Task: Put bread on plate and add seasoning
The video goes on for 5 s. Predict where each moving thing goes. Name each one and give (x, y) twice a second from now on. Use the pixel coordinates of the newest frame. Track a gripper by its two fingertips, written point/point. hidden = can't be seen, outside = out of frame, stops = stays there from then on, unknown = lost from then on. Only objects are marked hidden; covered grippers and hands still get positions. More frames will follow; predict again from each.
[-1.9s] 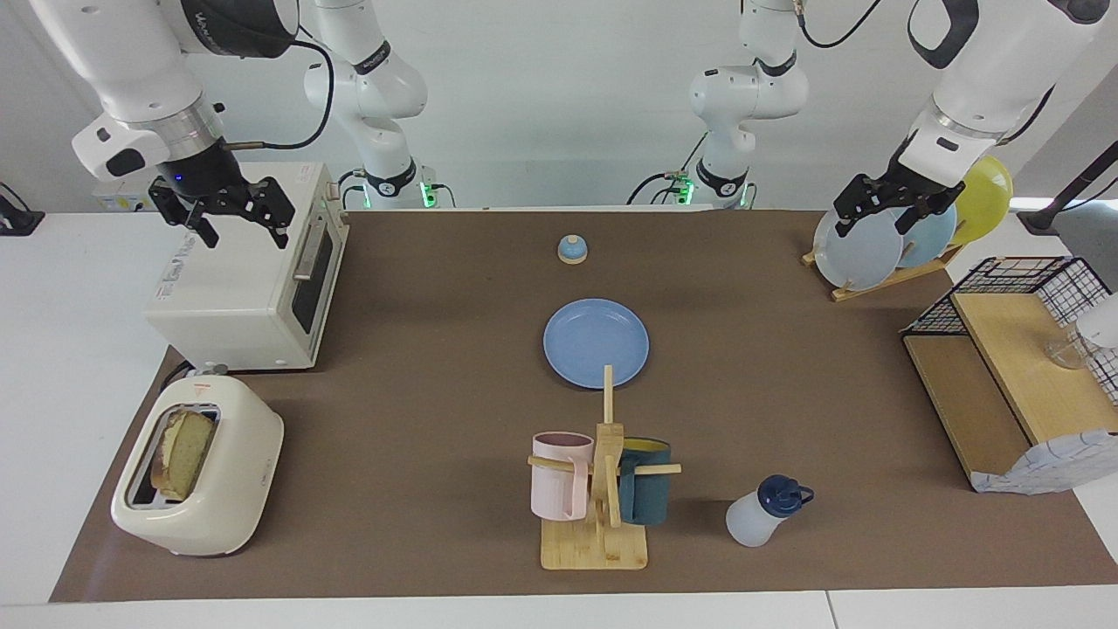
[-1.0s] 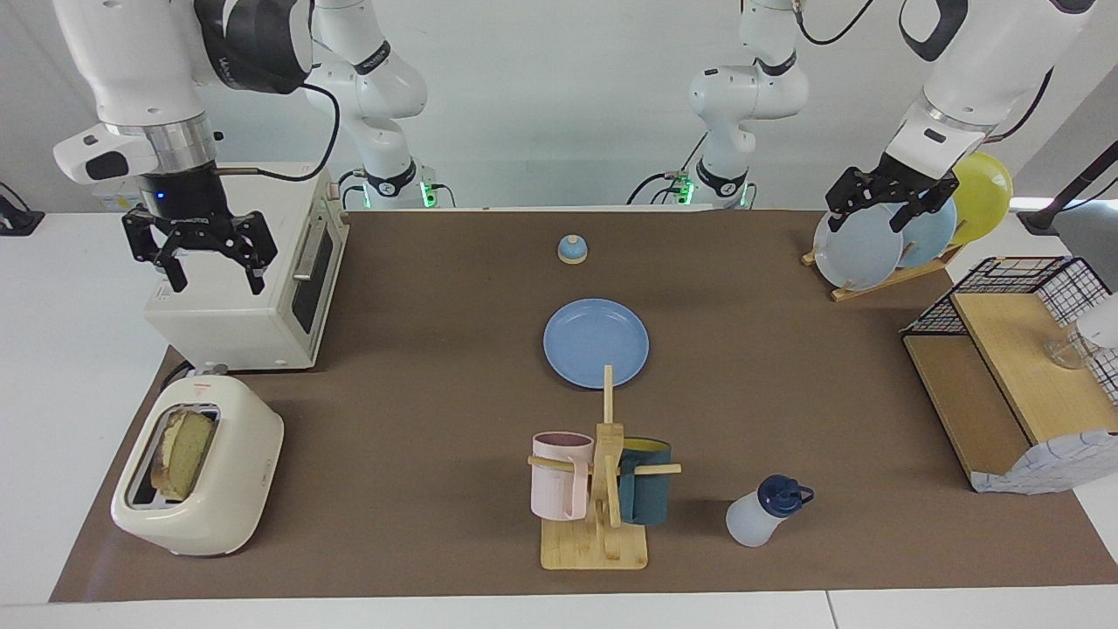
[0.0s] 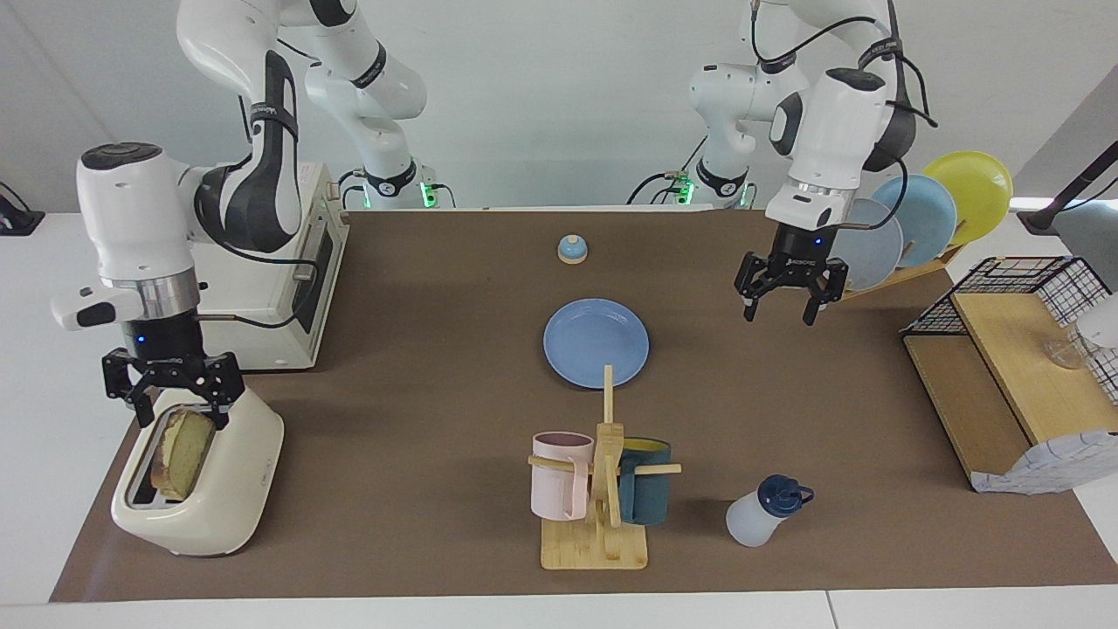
bread slice: (180, 456) (180, 456) (189, 423) (377, 350) (544, 317) (607, 321) (610, 320) (600, 323) (594, 325) (585, 333) (578, 342)
seasoning bottle with blue cap: (765, 510) (765, 510) (765, 510) (765, 510) (765, 510) (765, 510) (764, 513) (782, 503) (810, 464) (805, 352) (755, 265)
robot's left gripper: (754, 318)/(809, 322) (715, 395)/(767, 400) (736, 461)/(787, 455) (737, 493)/(790, 485) (743, 505)/(797, 498) (730, 513)/(784, 506) (743, 533)/(777, 529) (765, 529)/(794, 525) (785, 479)/(817, 482) (789, 354)/(819, 368) (744, 270)/(764, 288)
robot's right gripper: (150, 425)/(220, 428) (166, 435)/(195, 435) (174, 399)/(181, 399) (354, 323)/(360, 322) (542, 295)/(547, 294) (606, 301)/(610, 300) (607, 301)/(611, 300) (580, 311)/(584, 310) (575, 312)/(579, 312) (557, 320)/(575, 319) (546, 307)/(596, 300)

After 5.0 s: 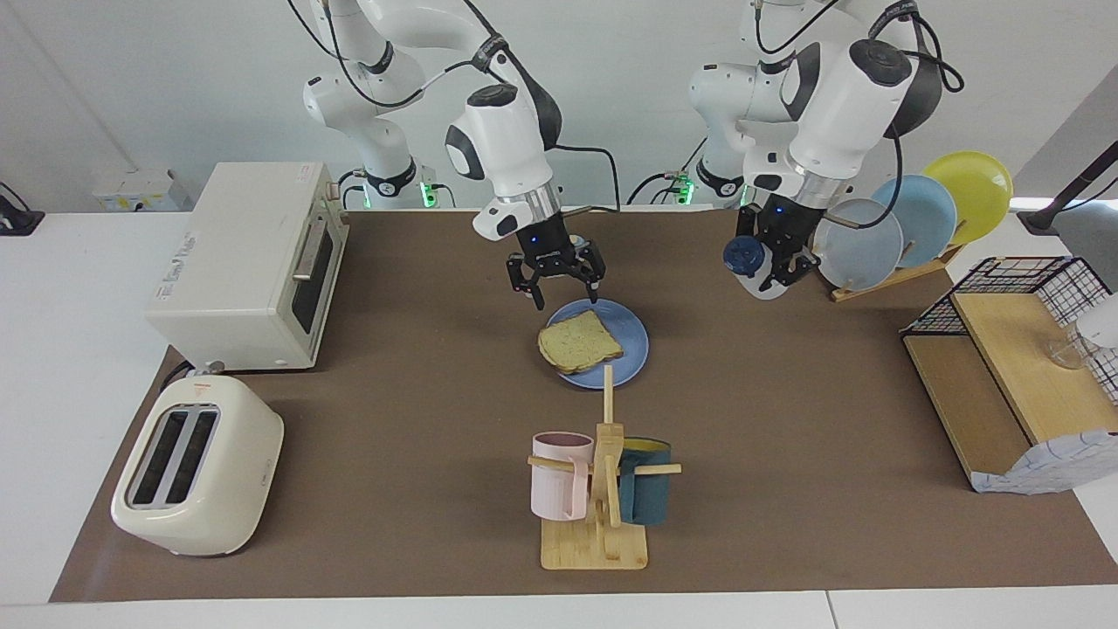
seasoning bottle with blue cap: (756, 266) (730, 251) (721, 246) stops
robot's left gripper: (747, 272)/(767, 290) (714, 254)/(727, 272) stops
robot's right gripper: (545, 308)/(594, 302) (580, 245)/(629, 239) (658, 207)/(692, 195) (668, 215)/(697, 205) (672, 225)/(699, 216) (675, 230)/(698, 223) (679, 228)/(696, 223) (684, 223)/(702, 217) (684, 225)/(698, 221) (686, 224)/(699, 220) (687, 227)/(691, 226)

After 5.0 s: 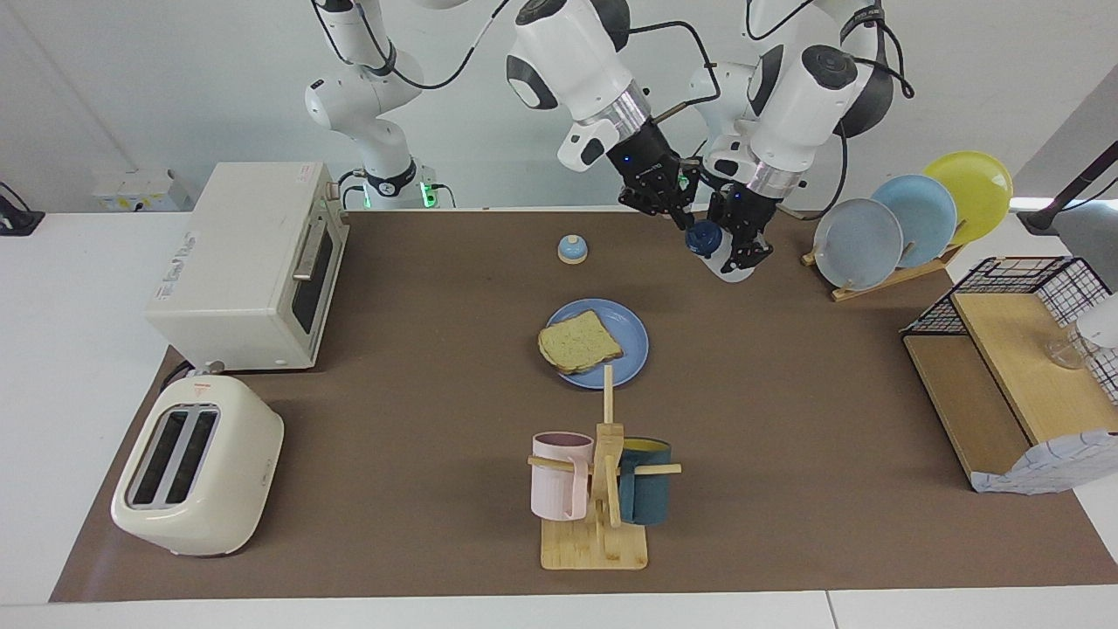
seasoning bottle with blue cap: (721, 246) (720, 246) (718, 249) (694, 283) (670, 316) (667, 320) (661, 318) (643, 312) (672, 328) (639, 315) (685, 337)
robot's left gripper: (713, 254)/(727, 272) (711, 253)/(725, 271) (711, 253)/(725, 272) (700, 284)/(715, 300) (677, 317)/(686, 333) (685, 320)/(690, 336) (682, 320)/(678, 334) (654, 309)/(647, 322) (704, 335)/(700, 350) (645, 311)/(637, 324) (707, 340)/(706, 355)
robot's right gripper: (687, 227)/(691, 226) (677, 242)/(684, 240) (582, 283)/(624, 280) (357, 263)/(414, 266) (269, 237)/(329, 244) (255, 239)/(316, 243) (236, 242)/(296, 245) (218, 241)/(278, 244) stops

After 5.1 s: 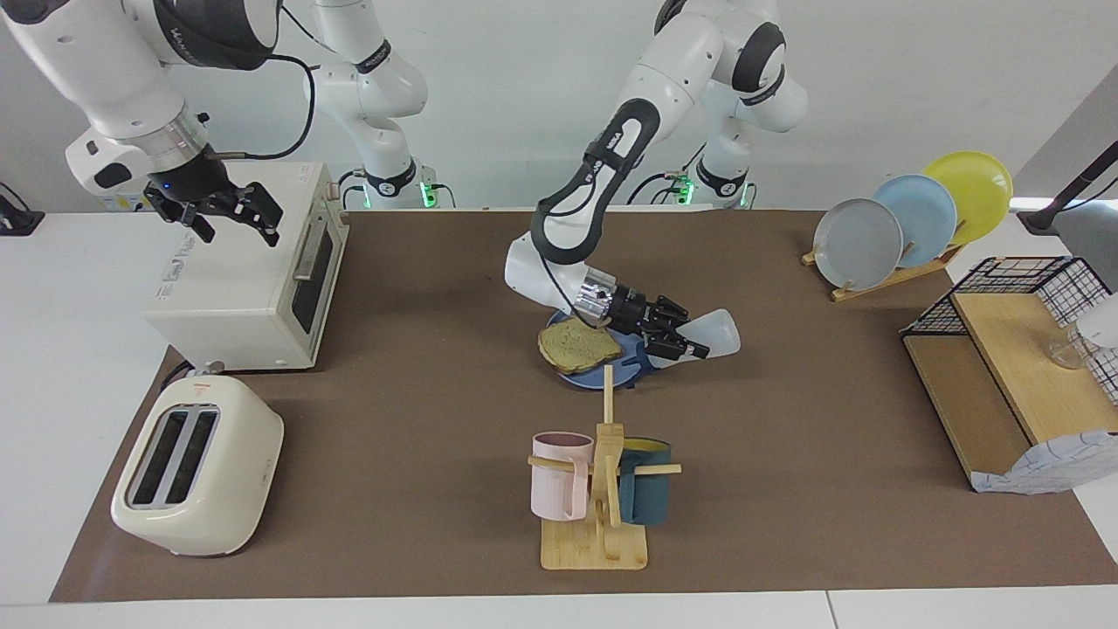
seasoning bottle with blue cap: (692, 341) (741, 292) (755, 358) (769, 428) (782, 499) (778, 511) (765, 517) stops
robot's left gripper: (709, 339)/(709, 354) (742, 295)/(766, 305) (783, 363)/(816, 370) (774, 456)/(805, 460) (766, 516)/(795, 520) (768, 529)/(798, 533) (748, 532)/(777, 538) (742, 530)/(774, 536) (723, 512)/(779, 522) (721, 446)/(773, 456) (712, 355)/(769, 358)

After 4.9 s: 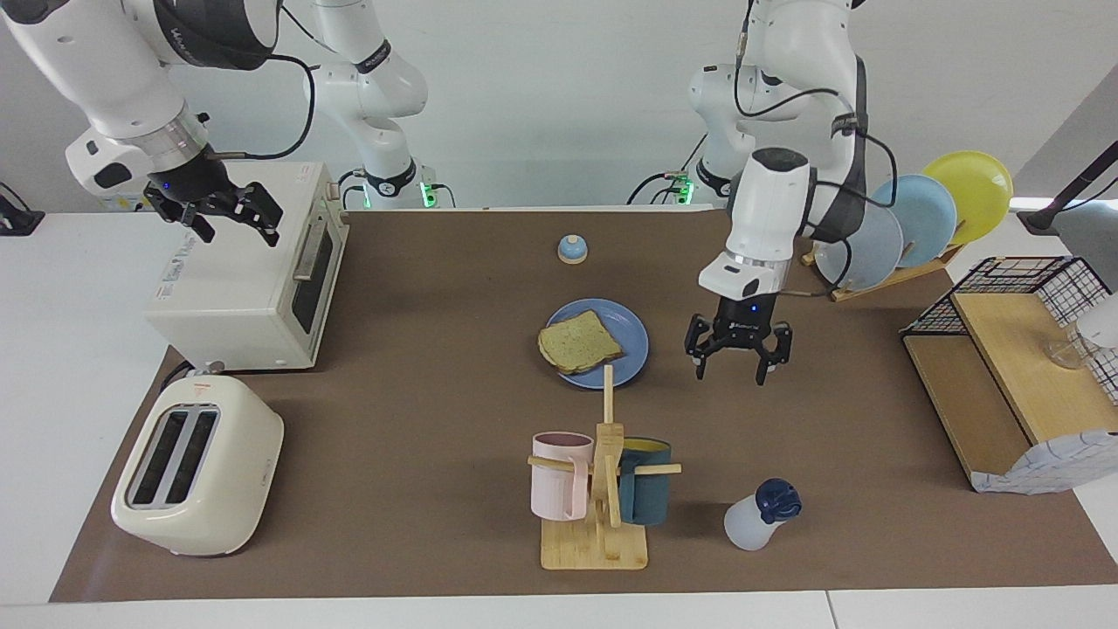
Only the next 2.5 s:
robot's left gripper: (704, 377)/(760, 382) (768, 268)/(831, 268) (863, 203)/(927, 211) (876, 201)/(943, 206) (880, 229)/(942, 231) (874, 242)/(935, 244)

